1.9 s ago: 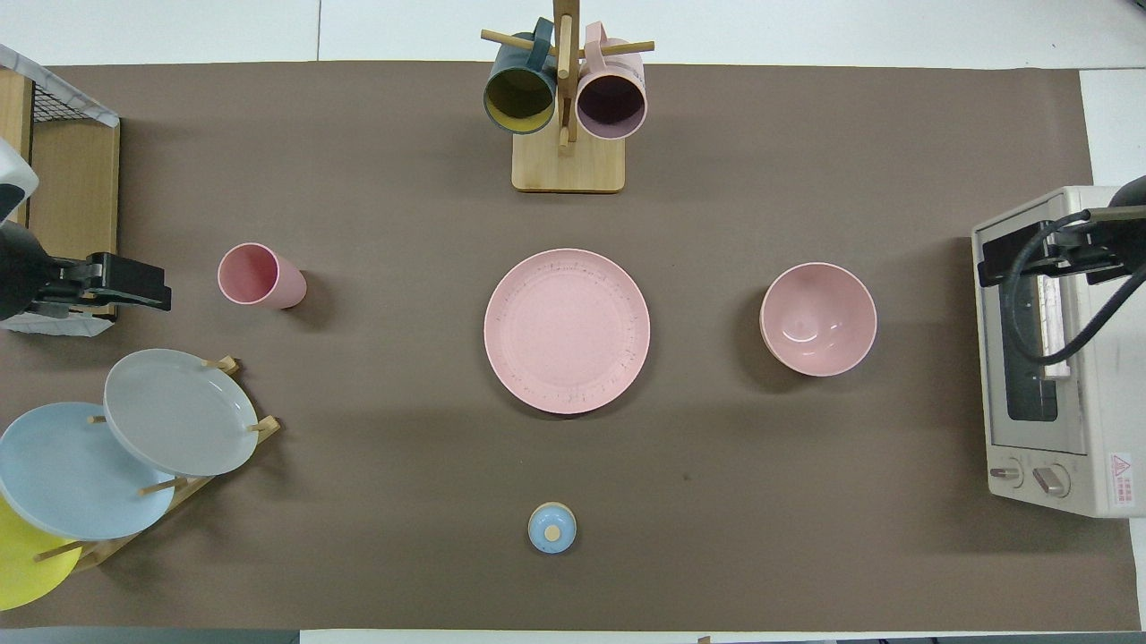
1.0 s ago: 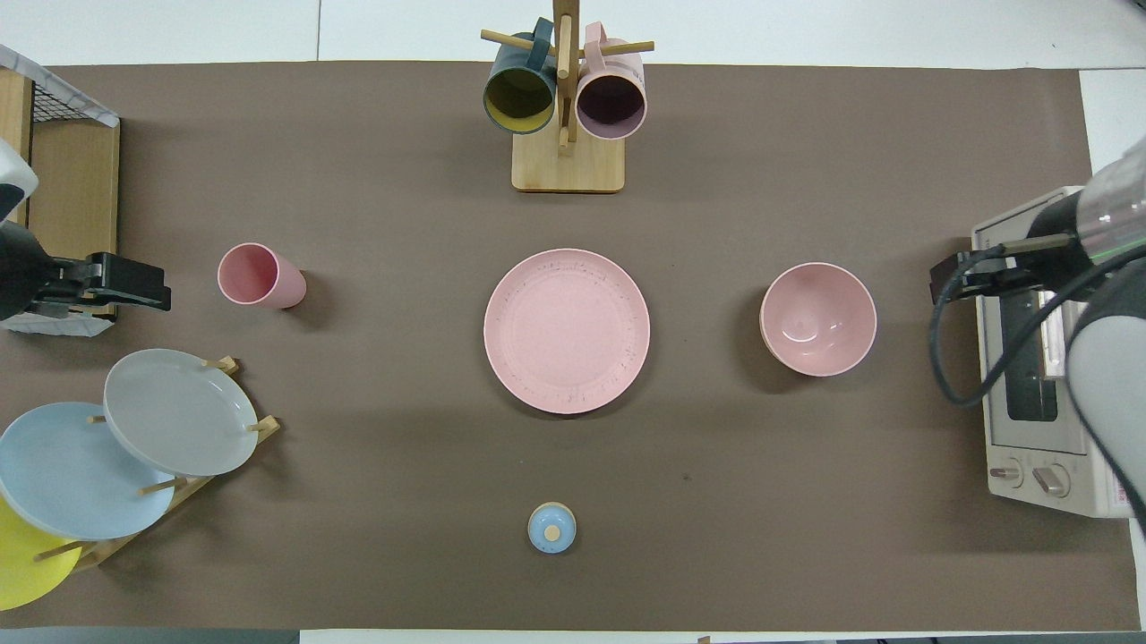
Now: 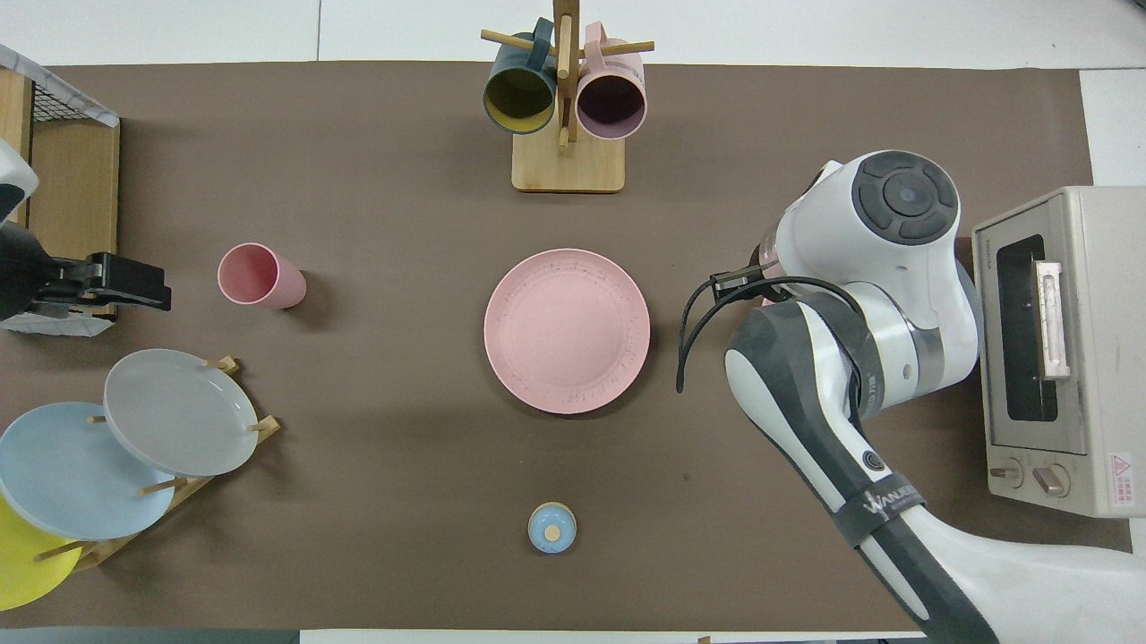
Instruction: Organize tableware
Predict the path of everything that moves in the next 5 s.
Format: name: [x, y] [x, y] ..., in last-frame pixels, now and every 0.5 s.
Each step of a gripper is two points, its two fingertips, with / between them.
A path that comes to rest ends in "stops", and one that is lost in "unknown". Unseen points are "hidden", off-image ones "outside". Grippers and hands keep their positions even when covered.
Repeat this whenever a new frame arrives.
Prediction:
pink bowl: hidden [818, 318] [818, 318] [818, 318] hidden hidden hidden [585, 310] [567, 328] stops
robot's left gripper: [158, 297]/[60, 305] [161, 298]/[64, 304] [161, 297]/[64, 304] [160, 297]/[62, 304] [160, 296]/[62, 304] [159, 287]/[61, 294] [249, 237]/[172, 244] [295, 244]/[228, 252] [302, 257]/[237, 266] [294, 264]/[263, 268] [279, 265]/[276, 265]
robot's right gripper: [768, 287]/[729, 295] [773, 321]/[736, 329] [773, 334]/[742, 340] [771, 337]/[754, 341] [760, 336]/[757, 337] [652, 318]/[648, 319] [506, 349]/[502, 350] [532, 316]/[528, 317] [515, 337]/[512, 337] [514, 336]/[511, 336] [533, 339]/[497, 343]

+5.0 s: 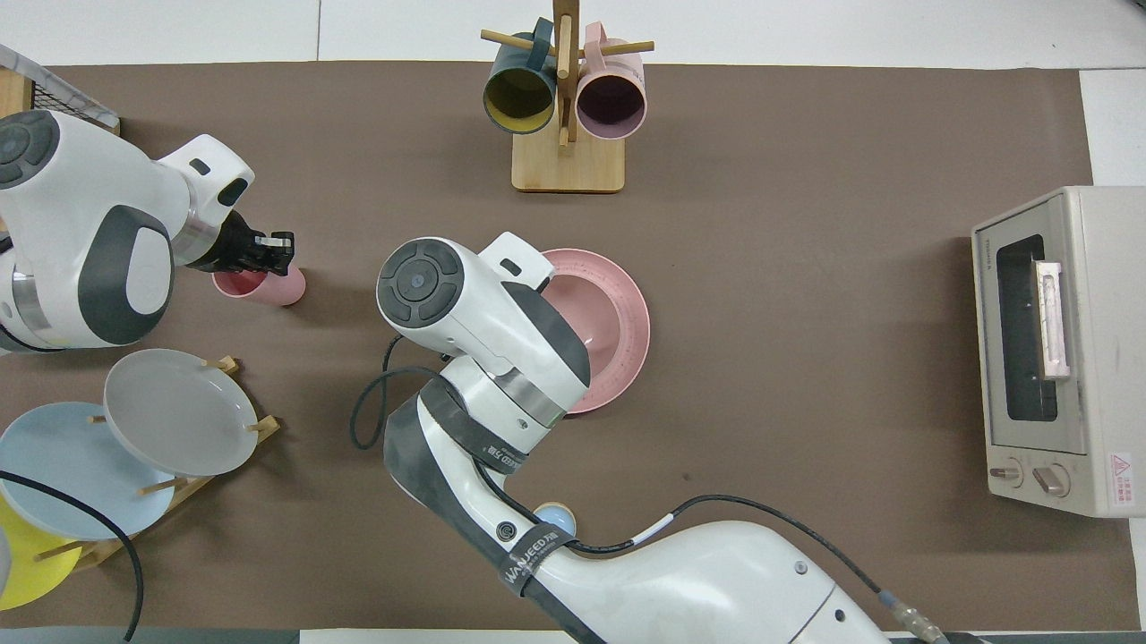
pink cup: [256, 274] [217, 257] [355, 287] [512, 327] hidden hidden hidden hidden [564, 324] stops
robot's left gripper: [279, 265]/[275, 265] [241, 246]/[237, 247] [383, 262]/[378, 263] [554, 315]/[550, 316] [597, 315]/[593, 316] [588, 309]/[584, 310] [588, 311]/[584, 312] [604, 304]/[565, 316] [594, 292]/[522, 312] [305, 246]/[213, 260] [149, 259]/[57, 264]
robot's right gripper: [535, 338]/[496, 343] [639, 292]/[574, 294] [908, 249]/[820, 250] [1053, 300]/[953, 297] outside/[1048, 297] outside/[1055, 295] outside/[1059, 294] outside/[1053, 288] outside/[1049, 286] stops

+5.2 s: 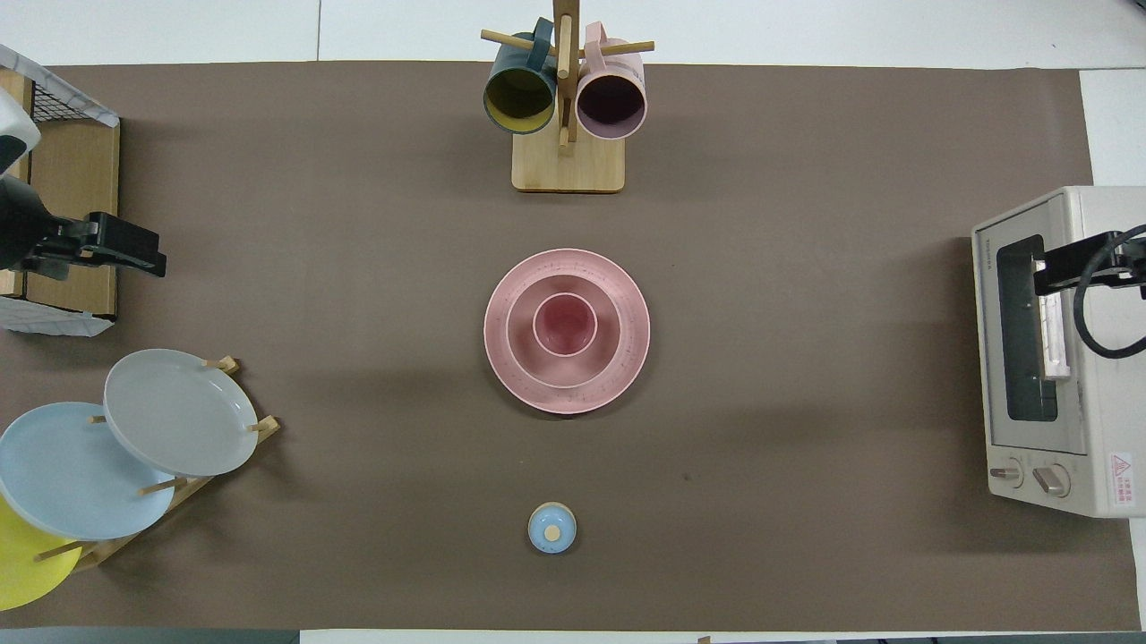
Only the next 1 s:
robot's left gripper: [152, 263]/[60, 266] [162, 315]/[62, 317] [140, 321]/[39, 327]

